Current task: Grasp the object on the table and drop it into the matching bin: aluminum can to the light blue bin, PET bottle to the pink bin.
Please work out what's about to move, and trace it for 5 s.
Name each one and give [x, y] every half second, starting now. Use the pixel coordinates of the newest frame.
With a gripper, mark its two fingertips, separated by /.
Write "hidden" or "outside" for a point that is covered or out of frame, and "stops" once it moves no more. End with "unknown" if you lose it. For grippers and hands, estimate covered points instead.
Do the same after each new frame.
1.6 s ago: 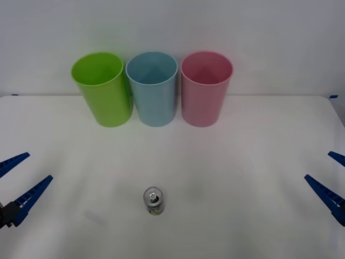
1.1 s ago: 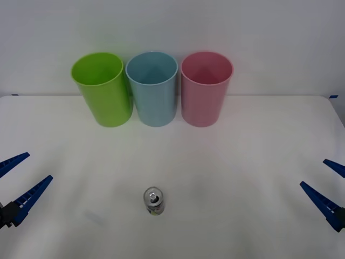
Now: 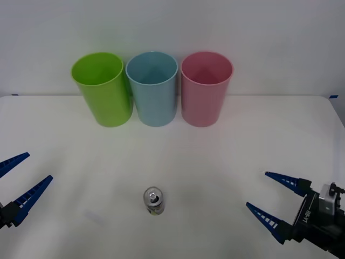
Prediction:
robot's right gripper: [250, 202]/[268, 174] [222, 209]/[239, 178] [197, 214]/[213, 181] [175, 215]/[191, 182] [157, 213]/[172, 180] [147, 212]/[162, 180] [143, 213]/[158, 181] [140, 213]/[155, 181] [140, 212]/[155, 182] [146, 200]/[149, 194] [146, 195]/[147, 193]

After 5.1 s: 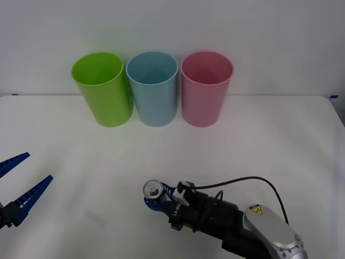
black aluminum soda can: [154, 194] [167, 175] [179, 156] [189, 133] [187, 95] [179, 67] [167, 49] [152, 42] [146, 37] hidden hidden
robot's right gripper: [147, 192]/[148, 190] [156, 179]/[157, 177] [170, 155]/[171, 153] [177, 124]/[179, 123] [178, 82]/[180, 81] [167, 56]/[169, 55] [158, 42]/[160, 41] [145, 36]/[147, 35] [137, 32]/[140, 31] [136, 32]/[140, 31] [124, 36]/[154, 26]

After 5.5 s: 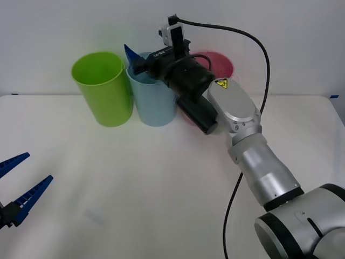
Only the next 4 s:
robot's right gripper: [126, 44]/[157, 32] [136, 61]/[166, 44] [154, 89]/[181, 65] [186, 123]/[211, 96] [214, 153]/[236, 123] [240, 178]/[260, 145] [267, 194]/[288, 161] [282, 204]/[304, 173] [289, 210]/[311, 180]

